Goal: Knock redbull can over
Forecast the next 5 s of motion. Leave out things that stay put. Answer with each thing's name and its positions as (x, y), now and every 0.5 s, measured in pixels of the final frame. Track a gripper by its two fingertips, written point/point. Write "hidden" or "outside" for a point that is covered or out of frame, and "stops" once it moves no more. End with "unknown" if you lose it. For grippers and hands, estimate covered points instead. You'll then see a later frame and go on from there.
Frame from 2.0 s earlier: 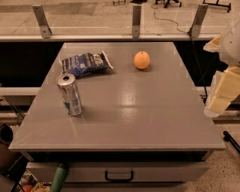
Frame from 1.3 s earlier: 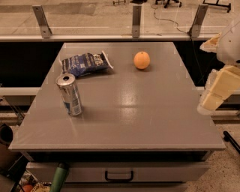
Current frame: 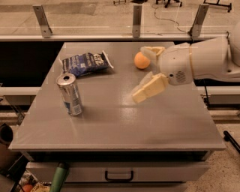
robot gripper: (127, 102)/(142, 49) (108, 103)/(121, 54) (98, 103)/(111, 57) (92, 103)/(107, 58) (87, 102)/(103, 59) (82, 107)/(101, 64) (72, 109)/(94, 66) (64, 110)/(85, 74) (60, 103)/(70, 85) (60, 99)/(67, 88) (60, 99)/(66, 88)

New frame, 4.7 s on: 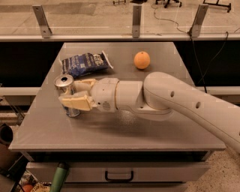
silver and blue Red Bull can: (67, 96) (67, 96) (69, 93) (75, 90) (83, 88) (93, 86) (97, 83) (97, 82) (88, 90) (77, 101) (63, 112)
robot gripper: (60, 99)/(67, 88) (59, 99)/(66, 88) (62, 96)/(68, 85) (67, 93)/(73, 82) (76, 91)/(82, 80) (85, 89)/(91, 78) (89, 86)/(95, 77) (88, 86)/(94, 77) (79, 96)/(85, 85) (68, 107)/(73, 96) (55, 120)/(60, 107)

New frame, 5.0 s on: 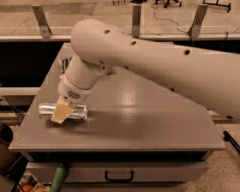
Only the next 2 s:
silver and blue Red Bull can: (63, 112) (58, 113) (57, 114) (58, 112) (60, 105)
robot gripper: (55, 120)/(60, 107) (51, 122)/(56, 109) (49, 123)/(54, 109) (48, 127)/(56, 104) (46, 139)/(61, 90)

